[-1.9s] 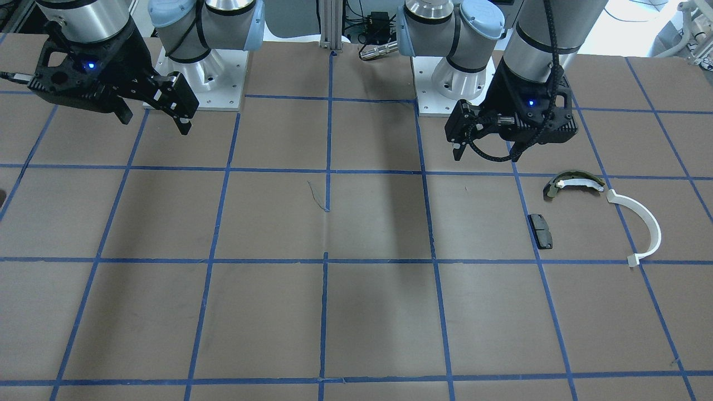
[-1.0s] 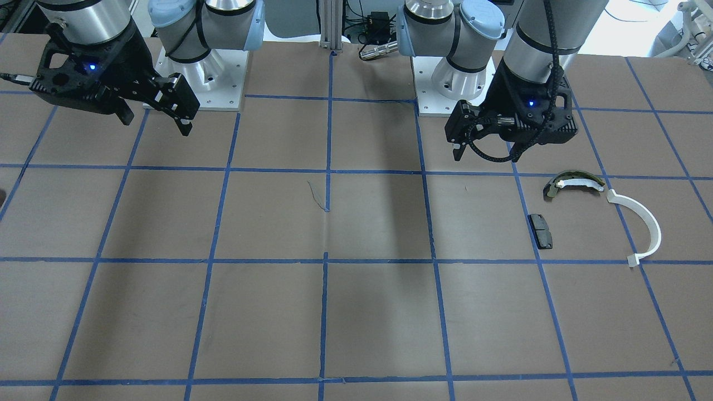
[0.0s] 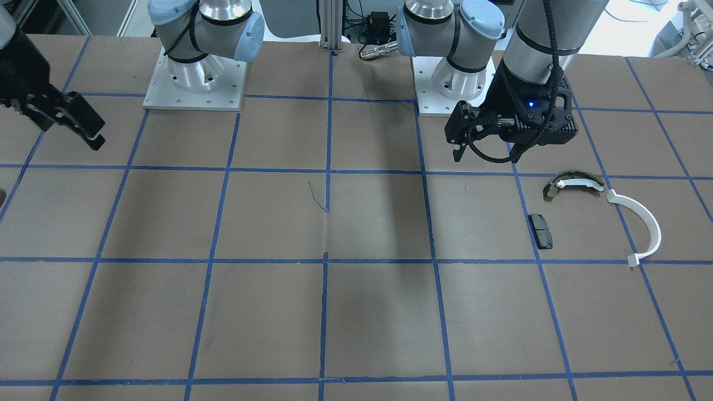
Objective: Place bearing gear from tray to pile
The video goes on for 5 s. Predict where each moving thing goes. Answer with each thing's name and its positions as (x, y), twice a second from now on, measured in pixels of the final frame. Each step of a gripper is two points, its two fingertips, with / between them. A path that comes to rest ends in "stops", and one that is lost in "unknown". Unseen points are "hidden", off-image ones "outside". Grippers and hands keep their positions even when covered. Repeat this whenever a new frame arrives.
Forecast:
robot's right gripper: (98, 146)/(50, 129) (8, 160)/outside outside outside outside outside outside outside outside outside outside

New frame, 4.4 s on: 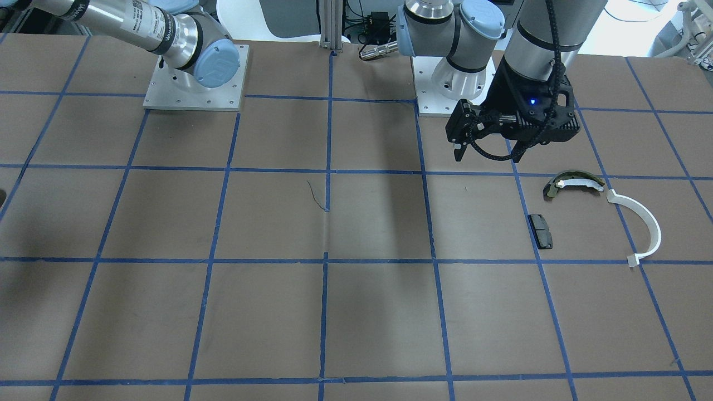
robot's right gripper: outside outside outside (87, 269)/(77, 265) (247, 263)/(237, 259) (326, 238)/(317, 235) (358, 223)/(349, 220) (359, 233)/(335, 226) (301, 255)/(258, 247) (160, 250)/(112, 245) (30, 222)/outside

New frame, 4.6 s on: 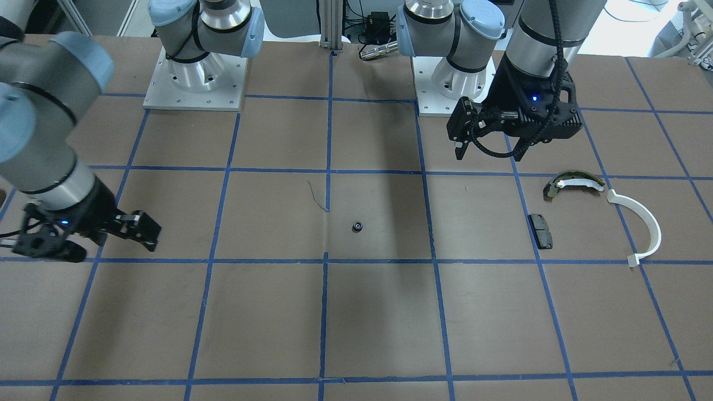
robot's left gripper: (510, 160)/(459, 158) (493, 164)/(444, 162) (448, 164)/(404, 165) (412, 189)/(372, 195) (395, 216)/(358, 222) (379, 223)/(343, 228) (375, 224)/(341, 229) (363, 228)/(353, 229) (373, 231)/(364, 232) (435, 241)/(426, 244) (533, 241)/(523, 244)
robot's right gripper: (121, 244)/(72, 240) (1, 211)/outside outside outside outside outside outside outside outside outside (4, 226)/outside

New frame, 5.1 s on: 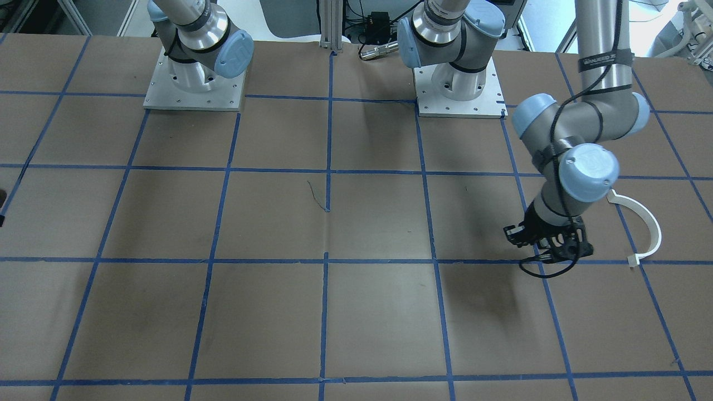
robot's left gripper: (541, 240)/(531, 242) (581, 235)/(572, 236) (588, 234)/(568, 237) (598, 235)/(560, 238) (602, 240)/(558, 242) (557, 231)/(507, 235) (456, 207)/(408, 212) (398, 213)/(358, 217) (374, 219)/(337, 221) (373, 225)/(337, 226) (375, 229)/(343, 231)
robot's right gripper: (17, 228)/(5, 227) (176, 237)/(165, 234) (315, 242)/(305, 238) (361, 233)/(352, 230) (364, 229)/(345, 222) (334, 239)/(295, 227) (240, 208)/(193, 200) (197, 177)/(147, 167) (195, 172)/(146, 162) (194, 168)/(145, 158) (194, 161)/(144, 151)

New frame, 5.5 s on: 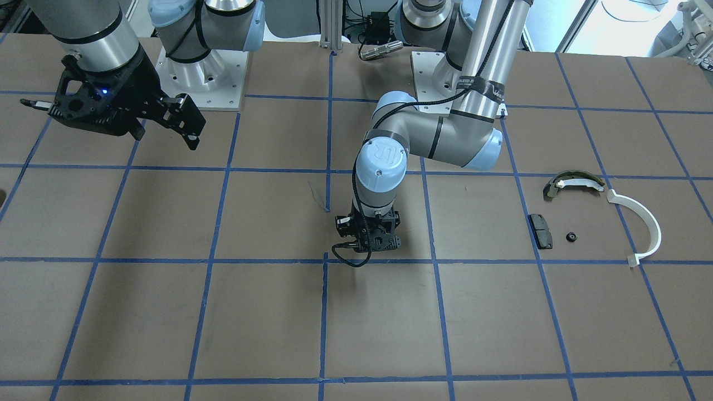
robot's left gripper: (369, 236)/(357, 237) (399, 239)/(387, 241) (492, 234)/(479, 236) (561, 229)/(549, 230) (602, 240)/(590, 241) (606, 239)/(595, 240) (601, 236)/(590, 237) (598, 237)/(586, 238) (620, 232)/(584, 235) (617, 207)/(574, 207) (551, 162)/(500, 162)
robot's right gripper: (194, 147)/(143, 137) (195, 129)/(144, 120) (182, 128)/(128, 119) (185, 129)/(132, 120) stops

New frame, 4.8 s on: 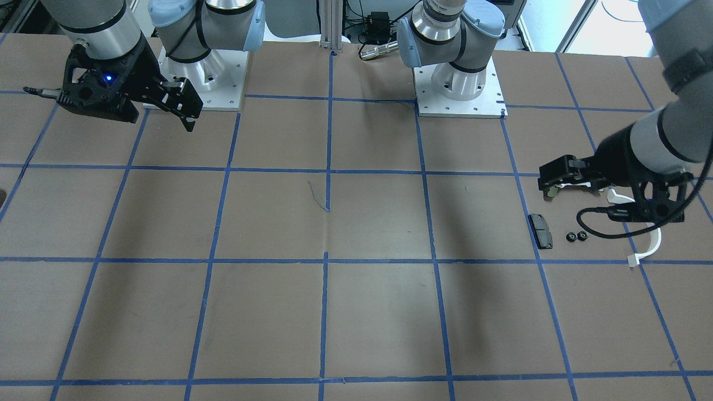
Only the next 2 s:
robot's left gripper: (585, 184)/(537, 183) (514, 148)/(458, 146) (500, 137)/(445, 135) (504, 142)/(450, 139) (507, 134)/(454, 130)

